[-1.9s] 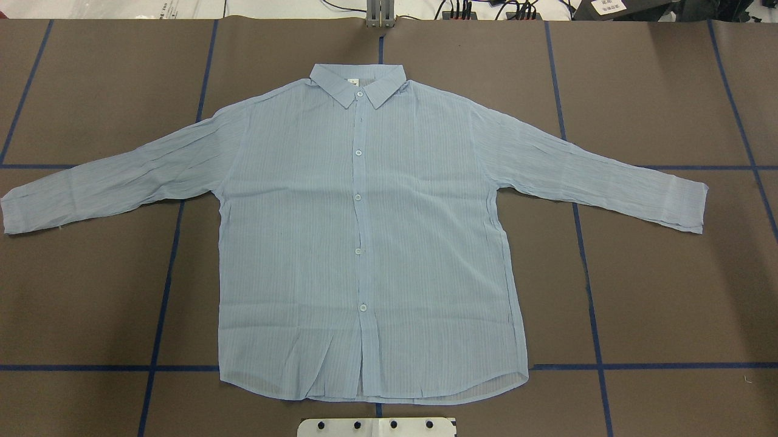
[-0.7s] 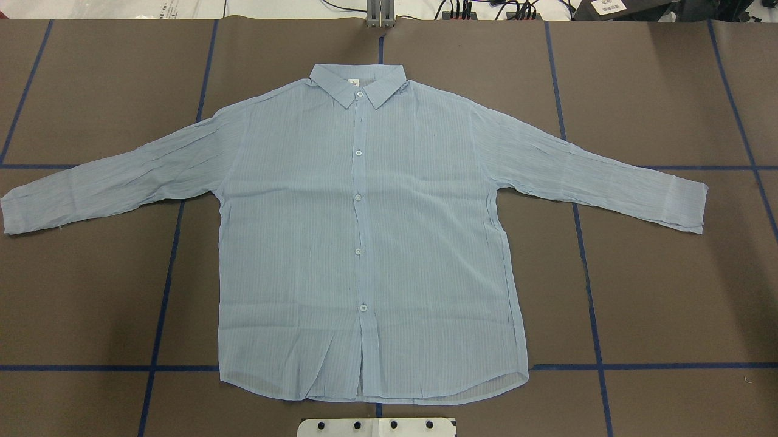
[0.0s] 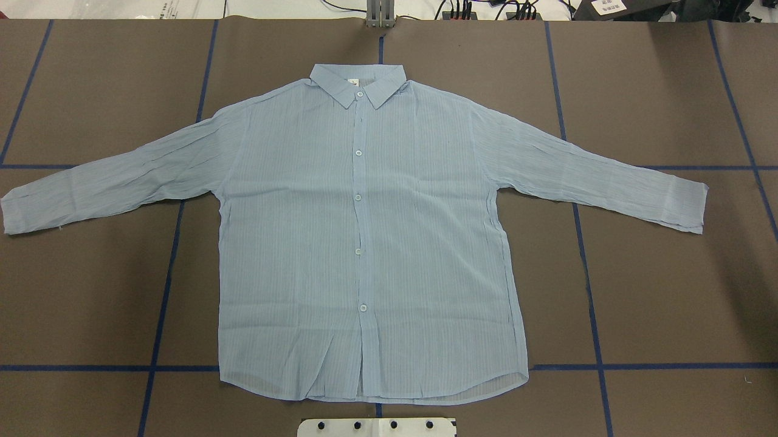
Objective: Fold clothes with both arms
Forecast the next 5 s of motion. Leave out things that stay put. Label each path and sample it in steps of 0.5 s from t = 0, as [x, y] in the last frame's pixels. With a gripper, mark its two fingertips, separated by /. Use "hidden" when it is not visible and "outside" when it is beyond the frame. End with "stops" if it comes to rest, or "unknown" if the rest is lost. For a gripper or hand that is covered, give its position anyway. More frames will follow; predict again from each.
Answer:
light blue button-up shirt: [362, 233] [362, 233] [362, 233] [362, 233] [362, 233] [362, 233] [362, 233] [359, 231] [349, 233] [342, 235] [339, 236]
robot's right gripper: outside [735, 153]/outside [699, 177]/[734, 185] [685, 187]/[713, 193] [682, 194]/[707, 198] [686, 196]/[704, 199] [691, 194]/[691, 194] [635, 137]/[636, 137] [504, 86]/[505, 86] [399, 92]/[399, 92] [331, 132]/[331, 132]

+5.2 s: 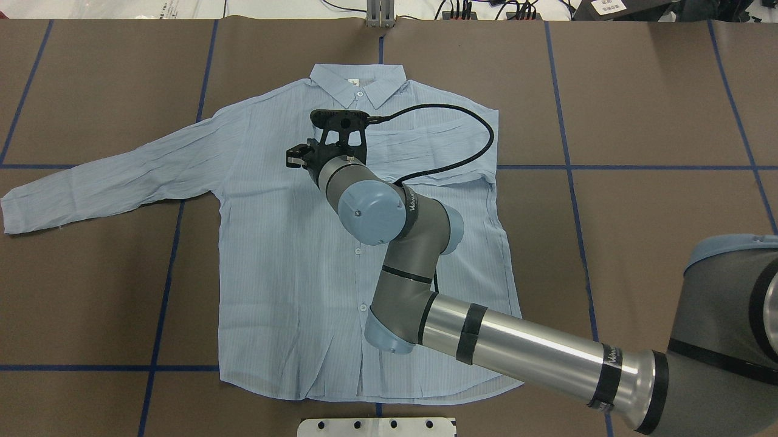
robot's left gripper: outside outside outside outside outside outside outside outside/[15, 211] outside/[29, 222] outside/[27, 230] [1, 227]/[25, 230]
robot's right gripper: [312, 143]/[313, 143] [283, 154]/[284, 154] [267, 159]/[298, 158] [328, 129]/[374, 127] [473, 79]/[520, 71] [592, 51]/[640, 42] [614, 53]/[662, 43] [618, 58]/[666, 48] [621, 62]/[669, 52] [625, 65]/[673, 55] [627, 66]/[675, 56]

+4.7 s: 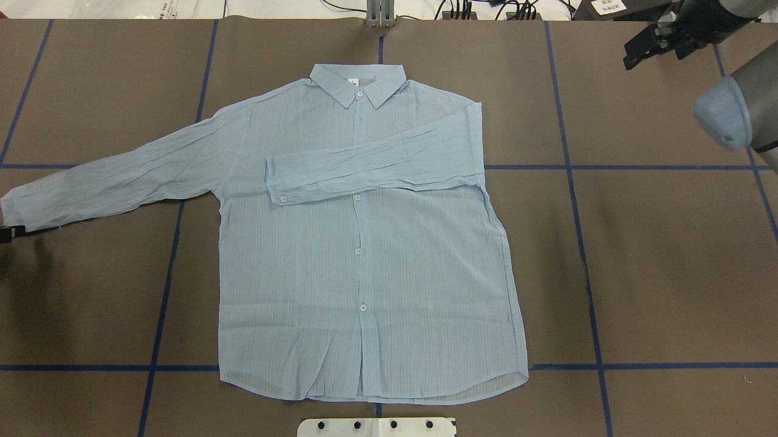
light blue button-up shirt: [337, 238] [337, 238] [337, 238] [337, 238] [337, 238] [338, 238] [344, 239] [351, 240] [358, 241] [363, 243] [365, 245]
robot's left gripper: outside/[26, 231] [4, 226]/[24, 229] [5, 225]/[25, 228] [7, 226]/[26, 229] [13, 227]/[23, 228] [22, 224]/[22, 224] [63, 192]/[63, 192] [153, 133]/[153, 133] [278, 84]/[278, 84] [373, 98]/[373, 98] [422, 165]/[422, 165]

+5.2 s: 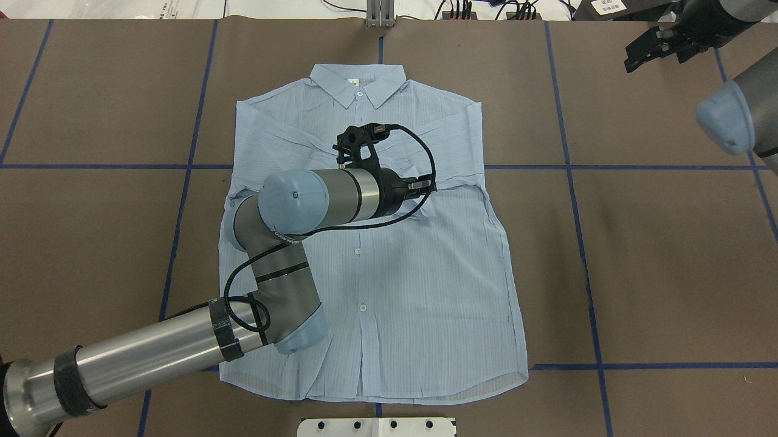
robot's left gripper: [428, 185]/[433, 184] [382, 186]/[423, 189] [322, 187]/[363, 195] [238, 233]/[279, 240] [212, 307]/[254, 309] [212, 351]/[255, 351] [220, 375]/[251, 374] [222, 375]/[249, 375] [221, 376]/[246, 375] [232, 375]/[236, 375] [236, 371]/[236, 371]
robot's right gripper: [627, 68]/[675, 58] [616, 71]/[665, 62] [554, 118]/[604, 116] [495, 210]/[545, 215] [490, 263]/[541, 270] [492, 267]/[542, 274] [490, 269]/[541, 276] [488, 271]/[539, 277] [487, 272]/[538, 278] [487, 272]/[538, 278] [493, 279]/[542, 284]

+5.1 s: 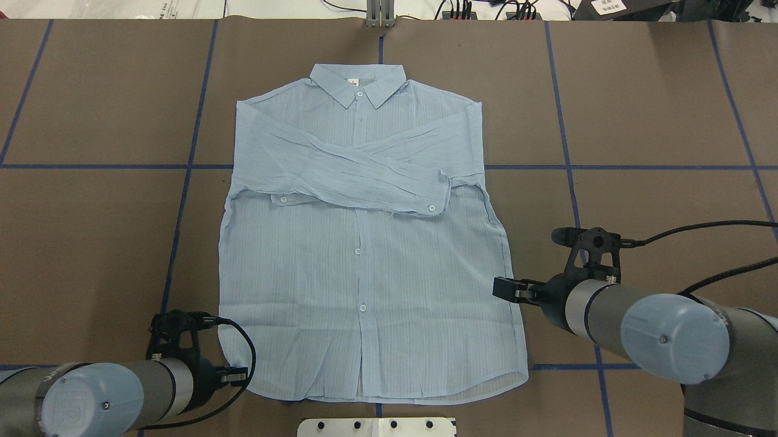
light blue button-up shirt: [366, 246] [366, 246] [366, 246] [366, 246] [366, 246] [366, 251] [367, 256] [365, 289] [367, 278] [359, 215] [356, 206]
robot's left gripper: [237, 371]/[237, 371] [243, 367]/[243, 367] [243, 358]/[243, 358] [242, 356]/[242, 356] [242, 356]/[242, 356] [241, 355]/[241, 355] [222, 363]/[222, 363] [177, 400]/[178, 400] [203, 305]/[203, 305] [210, 198]/[211, 198] [219, 141]/[219, 141]
robot's right gripper: [496, 281]/[545, 286] [507, 308]/[551, 312] [512, 343]/[543, 344] [515, 363]/[538, 363] [517, 372]/[534, 372] [525, 373]/[525, 373] [533, 369]/[533, 369] [560, 386]/[560, 386] [557, 346]/[557, 346] [527, 233]/[527, 233] [490, 145]/[490, 145]

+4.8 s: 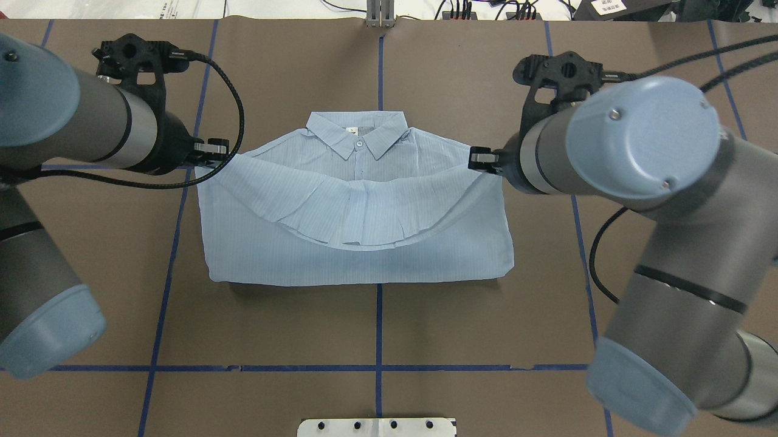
light blue button-up shirt: [356, 209] [356, 203] [357, 198] [357, 199] [357, 199] [357, 199] [357, 199] [357, 199] [357, 197] [303, 186] [266, 164]
robot's left gripper: [212, 160]/[213, 160] [230, 124]/[230, 124] [230, 119]/[230, 119] [229, 127]/[232, 127] [210, 139]/[243, 143] [195, 207]/[239, 212] [204, 241]/[242, 244] [228, 248]/[233, 249] [219, 240]/[219, 240] [150, 154]/[151, 154] [154, 65]/[155, 65]
robot's right gripper: [502, 176]/[502, 176] [477, 118]/[477, 118] [473, 119]/[473, 119] [478, 132]/[478, 132] [467, 130]/[495, 132] [467, 128]/[512, 130] [468, 129]/[513, 130] [468, 128]/[513, 130] [468, 129]/[513, 131] [466, 130]/[511, 132] [461, 130]/[506, 133]

